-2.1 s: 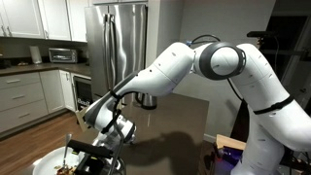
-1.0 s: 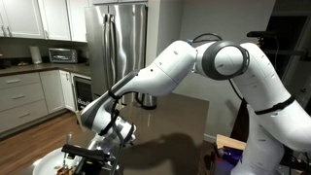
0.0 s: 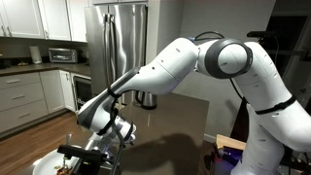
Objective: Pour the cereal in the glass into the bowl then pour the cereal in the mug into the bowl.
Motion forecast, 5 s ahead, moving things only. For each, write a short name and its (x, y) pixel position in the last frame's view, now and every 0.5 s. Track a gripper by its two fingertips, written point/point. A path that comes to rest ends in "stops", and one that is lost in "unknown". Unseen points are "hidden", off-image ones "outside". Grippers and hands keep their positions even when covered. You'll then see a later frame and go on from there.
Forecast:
gripper: outside outside outside outside outside (101, 163)/(78, 155) (113, 148)/(94, 139) (121, 139)/(107, 129) (125, 141)/(113, 130) (131, 152)/(119, 141) (132, 156)/(122, 146)

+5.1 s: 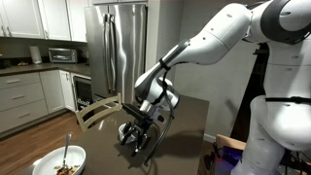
gripper: (132, 156)/(123, 146) (134, 156)/(122, 144) (134, 155)/(123, 143) (135, 148)/(127, 136) (135, 150)/(130, 139) (136, 148)/(132, 136) (138, 146)/(136, 134) (140, 143)/(138, 132) (141, 140)/(139, 129) (147, 135)/(146, 124) (146, 132)/(144, 121)

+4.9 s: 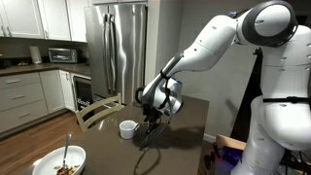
gripper: (147, 133)/(145, 122) (143, 128)/(140, 118) (144, 132)/(139, 123) (141, 138)/(135, 129) (139, 139)/(133, 130) (139, 139)/(133, 130) (135, 137)/(130, 128) (133, 135)/(129, 127) (132, 137)/(128, 129) (130, 136)/(125, 128) (128, 136)/(124, 128)

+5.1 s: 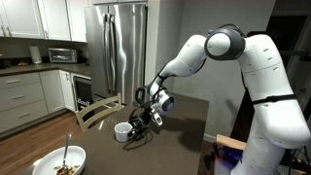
white mug: (123, 132) (122, 133) (121, 134) (120, 135) (120, 135) (117, 134) (116, 134) (116, 134) (117, 136) (119, 139) (114, 141)
gripper: (128, 136)/(124, 128) (127, 137)/(123, 130) (126, 139)/(121, 131) (125, 139)/(121, 132) (127, 138)/(122, 131) (126, 136)/(123, 131) (125, 134)/(123, 132) (125, 133)/(124, 132) (127, 135)/(126, 134) (129, 136)/(128, 135) (125, 138)/(124, 136)

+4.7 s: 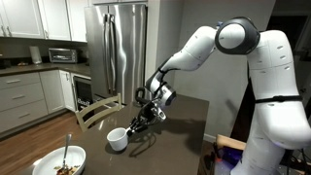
white mug: (118, 139) (112, 143) (107, 145) (105, 142) (101, 141) (96, 142) (94, 144) (94, 144) (92, 142) (83, 139) (73, 140)
gripper: (128, 136)/(127, 135) (123, 139)/(121, 137) (118, 141)/(117, 139) (117, 138)/(116, 136) (113, 135)/(111, 134) (107, 137)/(106, 135) (105, 139)/(104, 137) (106, 140)/(104, 138) (105, 135)/(103, 133) (97, 132)/(95, 130) (87, 129)/(85, 127)

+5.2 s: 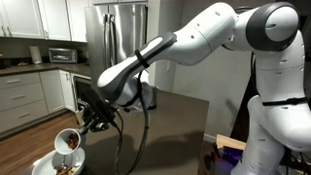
white mug: (69, 141) (64, 138) (59, 135) (61, 126) (56, 139) (56, 137) (56, 133) (55, 130) (52, 126) (55, 129) (67, 138)
gripper: (84, 133)/(82, 130) (77, 134)/(75, 131) (73, 130)/(71, 127) (75, 118)/(73, 116) (70, 132)/(67, 129) (72, 132)/(69, 129) (74, 125)/(71, 123) (68, 123)/(65, 121) (66, 119)/(62, 117) (70, 123)/(66, 121) (79, 131)/(76, 130)

